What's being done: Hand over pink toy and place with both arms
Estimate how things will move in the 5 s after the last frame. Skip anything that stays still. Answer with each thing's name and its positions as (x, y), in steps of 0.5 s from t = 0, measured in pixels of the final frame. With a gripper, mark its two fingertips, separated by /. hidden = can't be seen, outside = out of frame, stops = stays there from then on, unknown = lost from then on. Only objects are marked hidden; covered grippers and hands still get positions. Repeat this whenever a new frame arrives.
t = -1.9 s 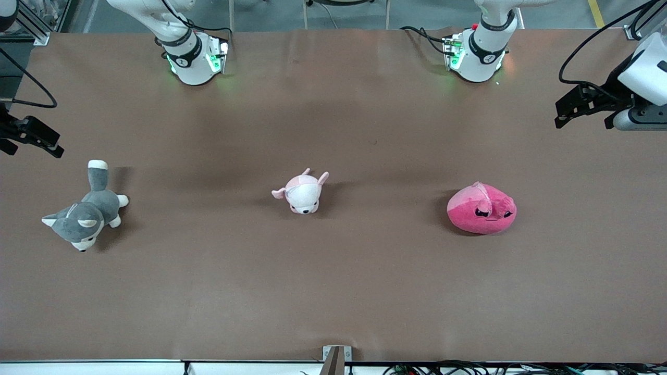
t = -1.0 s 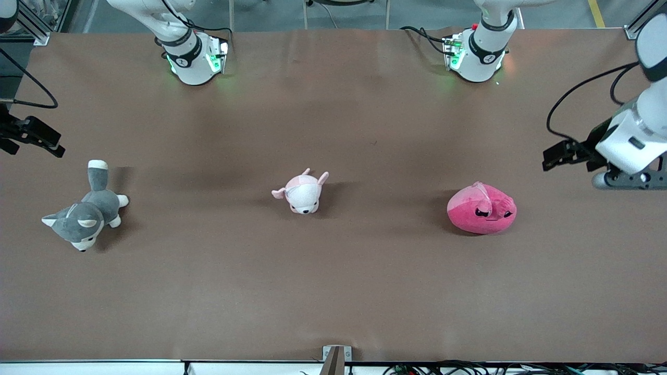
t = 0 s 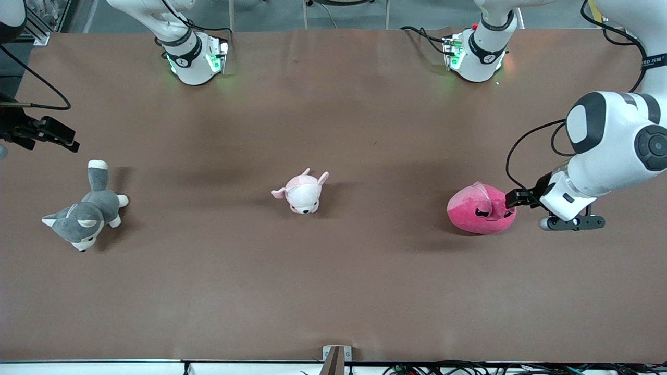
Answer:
round bright pink plush toy: (482, 208) (482, 208) (480, 208) (485, 215) (439, 194) (386, 170) (326, 161) (278, 159) (257, 157) (249, 156) (251, 155)
robot's left gripper: (508, 206)/(531, 205) (503, 211)/(521, 210) (504, 211)/(507, 211) (496, 205)/(498, 205) (458, 186)/(460, 186) (395, 158)/(397, 158) (328, 140)/(330, 140) (276, 140)/(278, 140) (252, 140)/(254, 140) (245, 142)/(247, 141) (243, 140)/(245, 140)
robot's right gripper: (35, 146)/(76, 148) (46, 141)/(86, 142) (64, 139)/(100, 138) (71, 139)/(106, 137) (103, 135)/(127, 131) (133, 129)/(151, 127) (157, 129)/(170, 127) (172, 129)/(182, 129) (180, 131)/(190, 131) (201, 136)/(213, 135) (207, 141)/(221, 141)

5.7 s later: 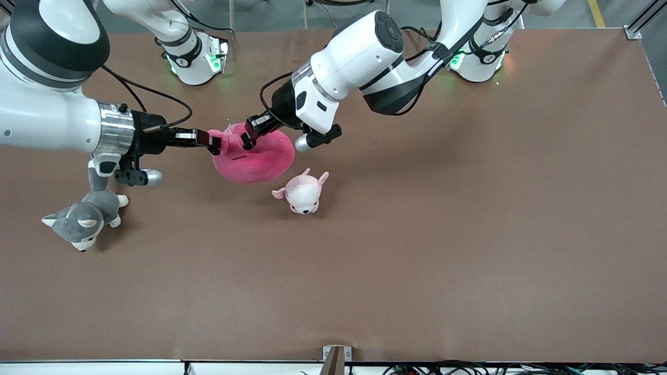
round bright pink plush toy: (252, 154) (229, 168) (205, 182) (187, 194) (195, 197) (193, 200) stops
robot's left gripper: (243, 141)/(245, 140) (236, 142)/(252, 137) (280, 183)/(308, 173) (378, 217)/(410, 205) (488, 205)/(529, 203) (535, 155)/(583, 155) (539, 115)/(585, 116) (546, 100)/(591, 100) (551, 100)/(597, 100) (553, 101)/(598, 100) (547, 98)/(593, 99)
robot's right gripper: (217, 142)/(220, 142) (209, 145)/(211, 145) (168, 172)/(170, 172) (167, 185)/(169, 185) (174, 189)/(176, 189) (160, 198)/(171, 198) (95, 195)/(122, 193) (38, 169)/(73, 169) outside/(29, 150) outside/(34, 156) (3, 134)/(46, 137)

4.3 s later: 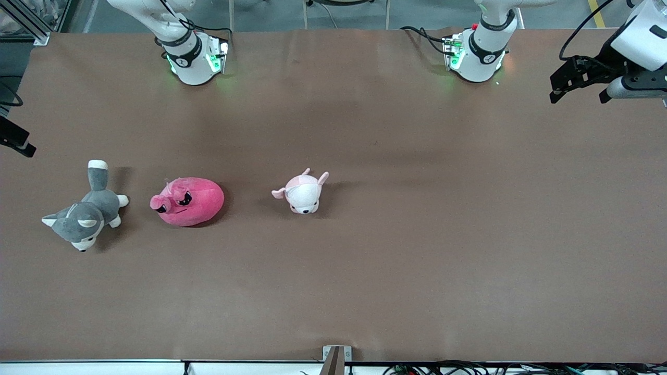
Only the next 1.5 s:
robot's right gripper: outside/(31, 153) outside/(42, 144) (10, 128)/(52, 131) (14, 129)/(56, 132)

